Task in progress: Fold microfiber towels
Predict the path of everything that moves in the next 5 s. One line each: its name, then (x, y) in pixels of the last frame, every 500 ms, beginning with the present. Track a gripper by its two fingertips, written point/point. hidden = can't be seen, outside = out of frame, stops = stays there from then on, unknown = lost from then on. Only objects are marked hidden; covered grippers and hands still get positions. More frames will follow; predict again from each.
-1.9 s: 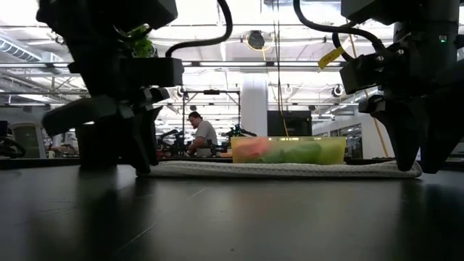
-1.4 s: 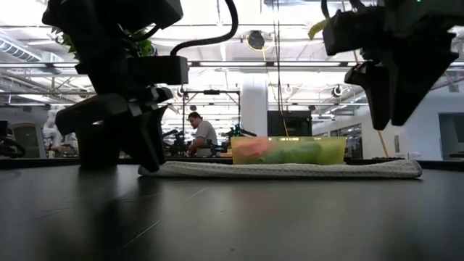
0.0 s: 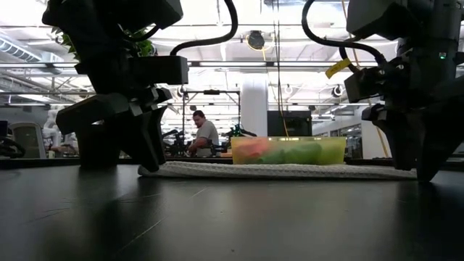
white waffle-weave towel: (279, 171) (279, 171) (279, 171) (279, 171) (278, 171) (276, 171) (282, 172) (289, 169) (293, 162) (298, 154) (297, 155)
left gripper: (154, 171)/(162, 164) (154, 171)/(162, 164) (154, 171)/(162, 164) (153, 172)/(161, 165) (152, 175)/(160, 168) (152, 176)/(157, 170) (142, 177)/(146, 172) (135, 150)/(140, 146) (149, 132)/(154, 130) (173, 134)/(177, 132) (180, 135)/(183, 133)
right gripper: (424, 181)/(403, 170) (423, 181)/(402, 170) (423, 181)/(402, 170) (422, 181)/(402, 170) (420, 181)/(402, 170) (411, 180)/(401, 172) (432, 181)/(427, 175) (458, 149)/(456, 146) (448, 128)/(447, 127) (421, 130)/(418, 128) (400, 137)/(397, 135)

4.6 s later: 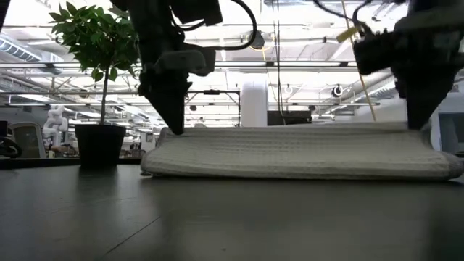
white waffle-weave towel: (299, 153) (297, 155) (296, 157) (308, 165) (308, 168) stops
left gripper: (178, 134)/(181, 133) (181, 135)/(183, 133) (178, 145)/(182, 144) (184, 152)/(188, 150) (188, 150)/(191, 148) (193, 144)/(196, 142) (189, 145)/(192, 144) (172, 159)/(176, 157) (187, 144)/(191, 142) (201, 134)/(205, 132) (210, 132)/(214, 130)
right gripper: (415, 130)/(412, 128) (397, 139)/(394, 137) (396, 139)/(393, 137) (401, 141)/(398, 139) (404, 140)/(400, 138) (379, 137)/(376, 135) (384, 148)/(380, 146) (399, 161)/(394, 159) (388, 151)/(383, 149) (374, 139)/(370, 137) (371, 138)/(367, 135)

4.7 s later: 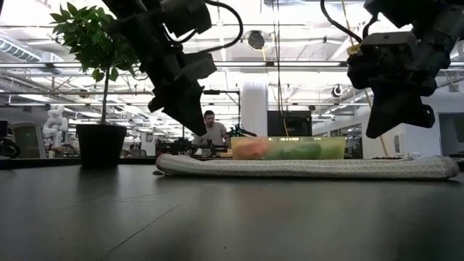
white waffle-weave towel: (307, 168) (307, 168) (307, 168) (307, 168) (307, 168) (307, 168) (301, 168) (300, 169) (299, 169) stops
left gripper: (201, 136)/(204, 133) (215, 130)/(220, 127) (219, 130)/(224, 126) (215, 133)/(220, 129) (211, 135)/(216, 132) (207, 144)/(212, 142) (198, 167)/(203, 165) (197, 167)/(202, 165) (206, 145)/(211, 143) (187, 159)/(192, 156) (182, 166)/(187, 163)
right gripper: (372, 138)/(368, 136) (370, 137)/(366, 134) (370, 138)/(366, 135) (371, 140)/(367, 137) (372, 143)/(369, 140) (370, 152)/(367, 149) (388, 163)/(384, 161) (407, 166)/(402, 164) (367, 137)/(364, 135) (371, 156)/(367, 153) (372, 159)/(368, 156)

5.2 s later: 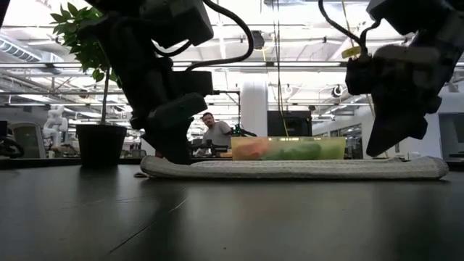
left gripper: (184, 167)/(188, 165) (200, 149)/(204, 146) (202, 133)/(206, 131) (204, 124)/(207, 122) (204, 124)/(209, 122) (205, 125)/(210, 123) (203, 130)/(208, 127) (191, 150)/(196, 148) (185, 163)/(190, 160) (183, 166)/(187, 164) (184, 166)/(188, 164)
right gripper: (372, 157)/(368, 154) (357, 120)/(352, 117) (358, 121)/(353, 119) (358, 123)/(354, 120) (359, 124)/(355, 121) (359, 124)/(355, 121) (363, 128)/(359, 126) (383, 148)/(378, 145) (383, 150)/(379, 147) (386, 149)/(381, 146) (407, 153)/(403, 149)

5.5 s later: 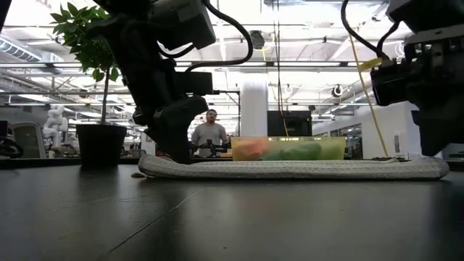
left gripper: (185, 166)/(189, 164) (185, 166)/(189, 164) (186, 166)/(191, 164) (189, 166)/(194, 164) (191, 166)/(195, 164) (191, 166)/(196, 164) (192, 166)/(196, 164) (192, 166)/(196, 164) (192, 166)/(196, 164) (194, 166)/(198, 164) (199, 166)/(204, 164)
right gripper: (429, 156)/(424, 152) (422, 157)/(410, 138) (362, 101)/(370, 125) (362, 102)/(371, 126) (347, 72)/(353, 93) (353, 71)/(353, 80) (373, 99)/(369, 96) (372, 114)/(367, 111) stops

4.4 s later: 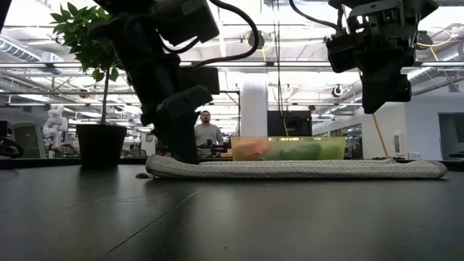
left gripper: (193, 166)/(197, 164) (198, 166)/(202, 164) (205, 165)/(209, 163) (210, 164)/(216, 160) (213, 162)/(219, 158) (205, 165)/(213, 162) stops
right gripper: (370, 114)/(365, 110) (370, 114)/(365, 110) (370, 114)/(365, 110) (369, 114)/(364, 110) (365, 115)/(360, 111) (365, 115)/(360, 111) (364, 115)/(360, 111) (368, 123)/(363, 117) (380, 142)/(373, 133) (396, 159)/(389, 153) (401, 166)/(394, 162)

